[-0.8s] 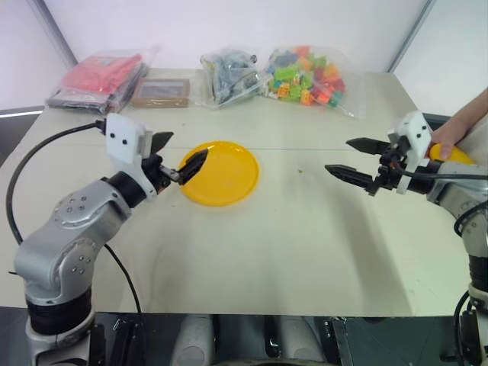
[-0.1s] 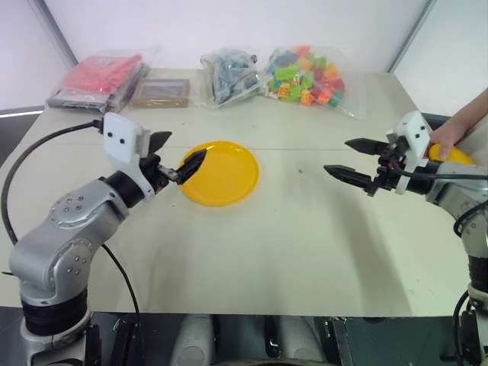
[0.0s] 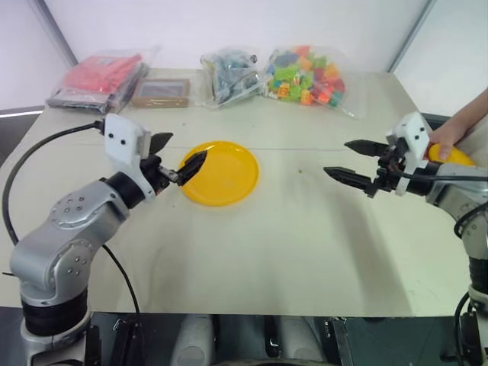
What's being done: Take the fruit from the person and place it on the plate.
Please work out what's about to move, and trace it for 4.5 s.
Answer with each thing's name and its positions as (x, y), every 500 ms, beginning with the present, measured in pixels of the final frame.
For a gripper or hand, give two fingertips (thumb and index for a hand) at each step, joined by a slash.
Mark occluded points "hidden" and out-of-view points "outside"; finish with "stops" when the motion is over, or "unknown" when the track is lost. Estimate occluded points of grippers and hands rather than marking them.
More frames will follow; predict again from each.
yellow oblong fruit: (454, 156) (383, 118) (296, 72) (233, 51) (226, 54) (222, 51) (223, 53) (220, 107) (217, 154) (215, 169)
left gripper: (173, 133)/(207, 150) (174, 133)/(208, 150) (174, 132)/(208, 149) (174, 113)/(210, 126) (194, 85)/(226, 92) (210, 72)/(237, 75) (215, 72)/(236, 74) (212, 120)/(229, 124) (203, 159)/(223, 165) (192, 156)/(218, 169)
right gripper: (344, 144)/(323, 169) (343, 144)/(322, 168) (343, 143)/(322, 168) (333, 127)/(311, 151) (324, 115)/(302, 140) (326, 118)/(303, 143) (328, 120)/(304, 145) (326, 127)/(302, 152) (325, 133)/(301, 157) (327, 135)/(303, 159)
human hand: (442, 158)/(425, 151) (375, 115)/(359, 113) (288, 65)/(275, 66) (221, 41)/(213, 41) (213, 43)/(206, 45) (209, 40)/(201, 42) (210, 42)/(202, 43) (296, 96)/(289, 92) (374, 141)/(365, 134) (403, 153)/(391, 146)

